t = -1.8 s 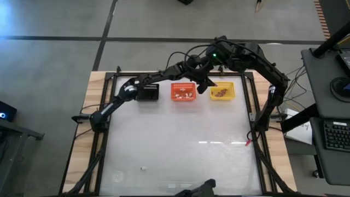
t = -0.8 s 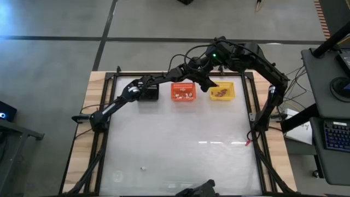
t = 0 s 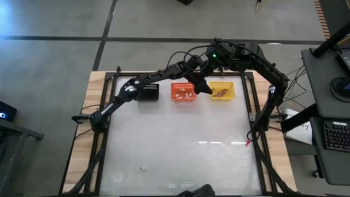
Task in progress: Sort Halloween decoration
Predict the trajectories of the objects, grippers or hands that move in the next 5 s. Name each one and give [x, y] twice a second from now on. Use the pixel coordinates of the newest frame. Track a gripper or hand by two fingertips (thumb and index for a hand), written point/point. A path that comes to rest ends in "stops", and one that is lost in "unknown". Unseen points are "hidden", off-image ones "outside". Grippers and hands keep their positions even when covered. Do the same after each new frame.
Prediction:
robot's left gripper: [213, 92]/[213, 93] [194, 84]/[194, 87] [177, 79]/[177, 81] [165, 78]/[164, 81] [151, 80]/[151, 84] [135, 88]/[134, 92] [134, 108]/[133, 111] [137, 133]/[136, 136] [140, 146]/[139, 149] [142, 157]/[141, 160] [141, 167]/[140, 170]
robot's right gripper: [212, 58]/[216, 56] [209, 63]/[213, 60] [205, 71]/[208, 68] [194, 93]/[196, 89] [178, 113]/[180, 110] [166, 119]/[168, 116] [166, 124]/[169, 122] [167, 131]/[169, 129] [167, 132]/[169, 130] [170, 132]/[173, 130] [171, 132]/[173, 130]

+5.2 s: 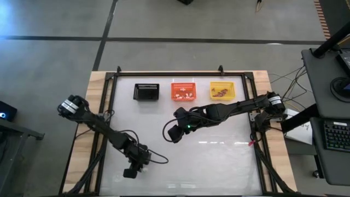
small white skull decoration: [144, 170] [147, 171] [147, 168] [147, 158] hidden hidden hidden hidden hidden [180, 92] [180, 92]
robot's left gripper: [142, 169]/[141, 172] [144, 168]/[144, 171] [145, 169]/[145, 169] [145, 159]/[145, 159] [151, 137]/[151, 137] [160, 114]/[160, 114] [171, 92]/[171, 92] [176, 87]/[176, 87] [177, 89]/[177, 91] [177, 86]/[177, 89] [160, 75]/[159, 79]
robot's right gripper: [171, 132]/[173, 130] [171, 135]/[174, 133] [171, 135]/[174, 132] [170, 130]/[173, 128] [167, 118]/[170, 115] [171, 98]/[175, 95] [180, 72]/[184, 70] [188, 70]/[192, 67] [191, 68]/[195, 66] [198, 66]/[202, 64] [215, 71]/[220, 69]

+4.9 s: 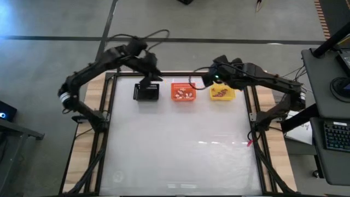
robot's left gripper: [164, 77]/[164, 81] [138, 73]/[138, 78] [123, 84]/[124, 88] [116, 87]/[117, 92] [111, 84]/[113, 88] [110, 83]/[112, 87] [109, 81]/[111, 84] [109, 81]/[111, 84] [111, 82]/[113, 85] [113, 83]/[114, 86] [110, 80]/[113, 83]
robot's right gripper: [212, 68]/[216, 66] [219, 80]/[223, 79] [212, 87]/[215, 86] [211, 92]/[215, 89] [216, 99]/[218, 97] [222, 112]/[222, 108] [224, 114]/[224, 111] [220, 117]/[220, 114] [220, 121]/[219, 117] stops

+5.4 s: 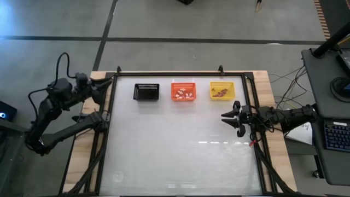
robot's left gripper: [111, 79]/[113, 81] [119, 77]/[121, 79] [132, 85]/[133, 87] [131, 90]/[132, 93] [136, 97]/[137, 100] [138, 103]/[139, 107] stops

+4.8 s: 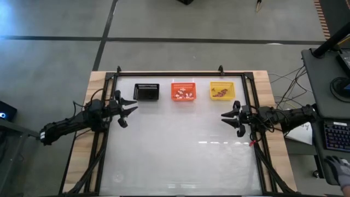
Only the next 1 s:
gloved human hand: [325, 160]/[327, 156] [316, 159]/[317, 153] [316, 159]/[317, 153]

